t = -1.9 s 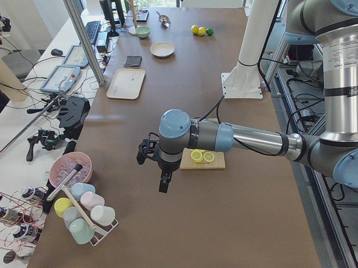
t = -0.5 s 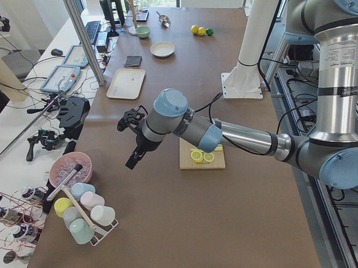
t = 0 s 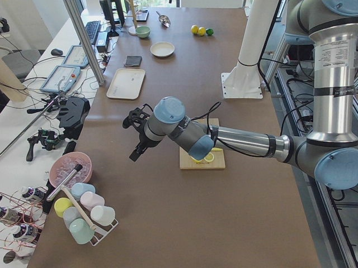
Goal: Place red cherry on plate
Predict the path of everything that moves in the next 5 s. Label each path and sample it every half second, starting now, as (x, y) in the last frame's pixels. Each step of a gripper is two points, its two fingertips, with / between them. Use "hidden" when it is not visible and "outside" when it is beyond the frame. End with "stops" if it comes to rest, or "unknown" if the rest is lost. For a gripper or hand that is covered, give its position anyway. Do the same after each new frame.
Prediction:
cream round plate: (162, 49) (162, 49) (162, 49) (162, 49) (166, 58) (169, 67) (172, 75) (174, 80) (175, 85) stops
left gripper: (132, 160)/(134, 158) (135, 154)/(137, 152) (138, 149)/(140, 147) (139, 150)/(140, 147) (140, 149)/(141, 147) (140, 148)/(142, 146) (142, 147)/(143, 145) (145, 144)/(147, 142) (149, 141)/(150, 138) (170, 135)/(171, 133) (184, 131)/(186, 131)
right gripper: outside outside (168, 38)/(169, 37) (168, 46)/(169, 45) (171, 53)/(172, 52) (174, 60)/(175, 59) (176, 66)/(177, 65) (173, 67)/(174, 66) (171, 68)/(172, 67) (164, 47)/(165, 46) (160, 33)/(162, 32)

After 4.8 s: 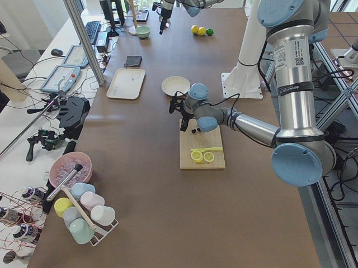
pair of dark red cherries: (196, 131) (196, 131) (196, 131) (196, 132) (193, 118) (191, 104) (187, 93) (184, 91) (180, 90) (177, 88) (177, 88)
left gripper: (182, 131)/(184, 130) (186, 132)/(189, 131) (189, 132)/(193, 132) (193, 133)/(197, 133) (191, 118)/(195, 119) (188, 104)/(193, 104) (185, 93)/(190, 94) (181, 91)/(185, 91) (177, 90)/(181, 89) (171, 89)/(175, 88) (159, 100)/(161, 99)
right gripper: (160, 35)/(161, 33) (161, 32)/(162, 31) (162, 30)/(163, 29) (163, 27)/(164, 27) (163, 26)/(164, 26) (163, 25)/(164, 24) (163, 24)/(164, 23) outside outside outside outside

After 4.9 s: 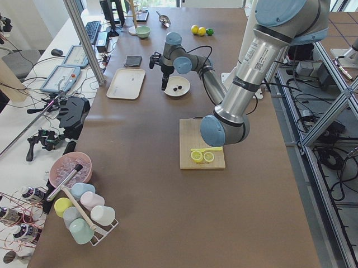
left gripper: (163, 90)/(164, 89) (146, 138)/(150, 138) (133, 182)/(139, 184) (151, 200)/(154, 199) (156, 202)/(159, 200) (161, 204)/(163, 201) (166, 205)/(167, 201) stops

